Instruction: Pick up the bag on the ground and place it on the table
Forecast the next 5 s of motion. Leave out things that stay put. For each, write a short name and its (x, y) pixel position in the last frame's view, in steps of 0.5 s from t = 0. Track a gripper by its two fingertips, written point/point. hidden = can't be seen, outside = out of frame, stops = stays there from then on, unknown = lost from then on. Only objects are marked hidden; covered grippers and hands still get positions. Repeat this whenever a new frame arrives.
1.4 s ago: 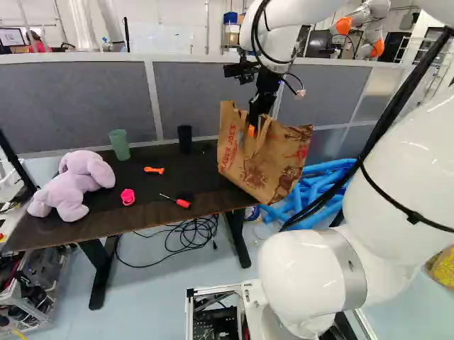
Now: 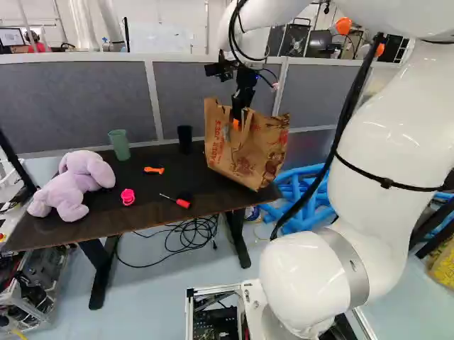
brown paper bag: (245, 146) (238, 146) (231, 147) (224, 149) (221, 152) (221, 154) (222, 157) stops
robot's right gripper: (237, 129)/(237, 129) (229, 128)/(229, 128) (222, 128)/(223, 128) (216, 134)/(217, 133) (213, 140)/(213, 139) (213, 145)/(213, 144) (208, 147)/(218, 140) (204, 147)/(221, 135) (204, 143)/(221, 131) (204, 137)/(222, 124) (205, 131)/(224, 120)

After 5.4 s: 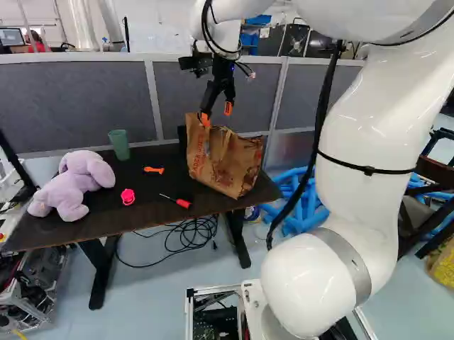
brown paper bag: (223, 158) (223, 158) (222, 155) (221, 148) (220, 141) (219, 134) (219, 129) stops

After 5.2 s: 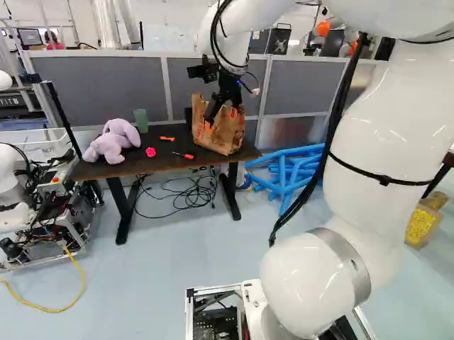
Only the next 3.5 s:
robot's right gripper: (210, 132)/(231, 120) (212, 137)/(235, 125) (216, 141)/(240, 130) (220, 145)/(246, 136) (225, 148)/(253, 141) (229, 150)/(258, 145) (232, 151)/(262, 149) (234, 152)/(265, 151)

